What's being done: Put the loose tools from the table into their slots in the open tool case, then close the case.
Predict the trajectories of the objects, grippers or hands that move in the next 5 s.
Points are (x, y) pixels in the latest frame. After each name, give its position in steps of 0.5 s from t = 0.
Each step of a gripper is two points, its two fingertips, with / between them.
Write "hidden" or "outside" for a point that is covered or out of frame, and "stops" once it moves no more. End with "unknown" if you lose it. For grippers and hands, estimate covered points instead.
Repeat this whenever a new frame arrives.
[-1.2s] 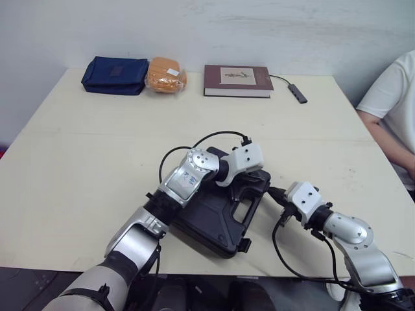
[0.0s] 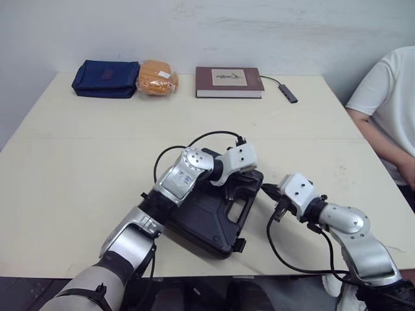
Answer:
black plastic tool case: (207, 201) (206, 201) (212, 202) (216, 198) (215, 198) (213, 198) (210, 198) stops
left gripper: (258, 179)/(256, 181) (256, 179)/(254, 181) (269, 183)/(267, 186) (252, 183)/(251, 186) (244, 209)/(243, 212) (236, 235)/(234, 238) (233, 234)/(231, 237) stops
right gripper: (261, 187)/(262, 184) (259, 187)/(260, 185) (268, 192)/(269, 189) (287, 203)/(289, 200) (270, 228)/(272, 225) (254, 254)/(255, 250) (241, 249)/(243, 245) (233, 246)/(234, 242) (231, 246)/(233, 241) (233, 246)/(235, 242) (235, 247)/(237, 242)

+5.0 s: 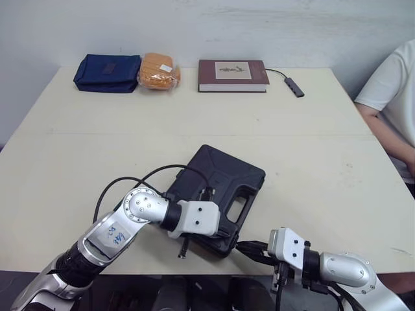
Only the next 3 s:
left gripper: (231, 235)/(229, 237) (230, 235)/(228, 238) (229, 236)/(228, 239) (218, 234)/(218, 238) (166, 217)/(174, 227) (114, 199)/(130, 217) (82, 189)/(104, 211)
right gripper: (235, 247)/(237, 242) (230, 248)/(232, 243) (226, 248)/(228, 244) (230, 245)/(233, 239) (269, 227)/(275, 210) (307, 210)/(318, 182) (330, 199)/(343, 165)

